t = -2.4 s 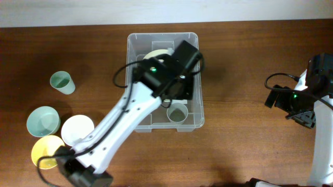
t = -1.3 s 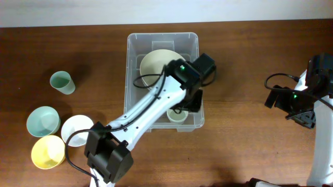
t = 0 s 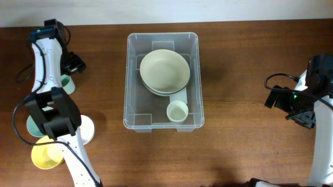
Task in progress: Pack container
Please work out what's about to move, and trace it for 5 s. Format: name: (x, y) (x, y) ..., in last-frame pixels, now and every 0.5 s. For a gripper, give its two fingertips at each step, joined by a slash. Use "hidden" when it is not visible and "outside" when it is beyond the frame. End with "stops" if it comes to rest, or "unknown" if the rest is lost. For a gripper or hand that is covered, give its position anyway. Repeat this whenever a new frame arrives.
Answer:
green cup: (62, 83) (63, 83) (70, 75) (103, 57) (160, 78) hidden (155, 97) (171, 100) (174, 103) (176, 106) (177, 108)
robot's left gripper: (63, 82)/(81, 72) (72, 82)/(80, 78) (74, 80)/(74, 80) (122, 47)/(123, 47) (167, 87)/(168, 87) (133, 97)/(134, 97) (167, 98)/(167, 98) (182, 102)/(182, 102) (186, 104)/(186, 104) (183, 107)/(186, 108) (157, 97)/(182, 103)

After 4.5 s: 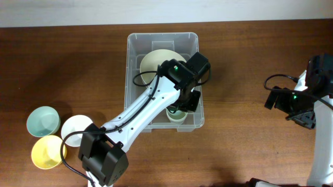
small white bowl: (78, 130) (78, 130) (78, 130) (78, 130) (78, 130) (77, 128) (84, 115) (118, 89) (141, 104) (149, 108) (152, 109)
robot's left gripper: (183, 107)/(186, 108) (157, 97)/(182, 103) (52, 94)/(83, 78) (80, 125)/(103, 112) (81, 129)/(103, 115) (94, 124)/(94, 124) (94, 105)/(94, 105) (143, 88)/(144, 88) (157, 107)/(157, 107) (158, 112)/(162, 112) (126, 83)/(143, 81)

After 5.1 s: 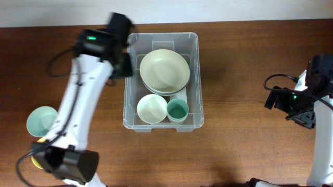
small mint green bowl: (43, 122) (43, 122) (43, 122) (43, 122) (48, 123) (71, 95) (128, 95) (145, 100) (147, 104) (150, 107) (151, 109)
small yellow bowl: (48, 152) (48, 152) (48, 152) (48, 152) (51, 163) stops
robot's left gripper: (108, 76)/(127, 73) (50, 96)/(68, 84) (54, 125)/(69, 112) (55, 124)/(67, 114) (63, 116)/(63, 116) (87, 81)/(87, 81) (153, 97)/(153, 97) (162, 104)/(162, 104) (143, 91)/(150, 91) (55, 107)/(61, 99) (52, 147)/(55, 139)

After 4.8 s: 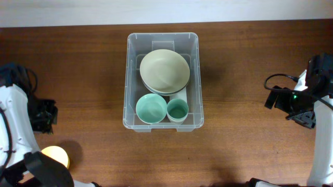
small yellow bowl: (51, 163) (51, 163) (56, 155) (58, 151) (58, 151) (58, 151) (56, 154) (50, 122) (118, 79) (139, 90) (150, 102)
robot's left gripper: (52, 133)/(55, 124) (53, 159)/(56, 149) (57, 161)/(60, 147) (56, 154)/(62, 139) (52, 149)/(59, 132) (58, 148)/(65, 133) (67, 144)/(67, 144) (64, 110)/(64, 110) (138, 76)/(138, 76) (163, 93)/(163, 93) (158, 100)/(164, 101)

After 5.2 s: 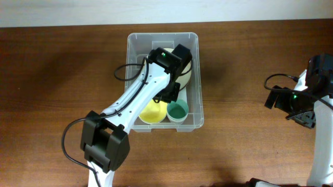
robot's left gripper: (158, 98)/(164, 99) (149, 71)/(153, 71) (142, 83)/(142, 83) (144, 95)/(144, 95) (145, 94)/(145, 94) (147, 79)/(147, 79) (117, 61)/(131, 60) (58, 67)/(75, 60) (59, 68)/(76, 60) (59, 68)/(76, 60) (51, 61)/(80, 47)
robot's right gripper: (267, 105)/(294, 119) (267, 105)/(294, 119) (267, 105)/(294, 119) (267, 105)/(294, 119) (267, 105)/(294, 119) (267, 105)/(294, 119) (246, 90)/(274, 96) (222, 71)/(235, 70) (202, 59)/(213, 58) (195, 59)/(206, 57) (216, 54)/(239, 53)

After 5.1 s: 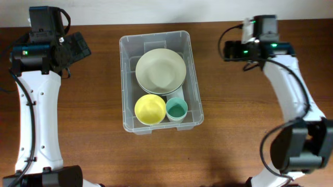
robot's left gripper: (51, 61)/(80, 47) (51, 65)/(81, 51) (48, 111)/(80, 95) (62, 136)/(92, 122) (63, 136)/(92, 122) (63, 136)/(93, 122) (63, 136)/(93, 122) (63, 136)/(93, 122) (63, 136)/(93, 122) (62, 136)/(92, 123) (70, 133)/(99, 124)
robot's right gripper: (224, 51)/(249, 50) (257, 54)/(287, 57) (264, 99)/(298, 105) (266, 125)/(300, 134) (267, 125)/(300, 135) (248, 122)/(279, 123) (237, 113)/(267, 109) (234, 115)/(263, 112) stops

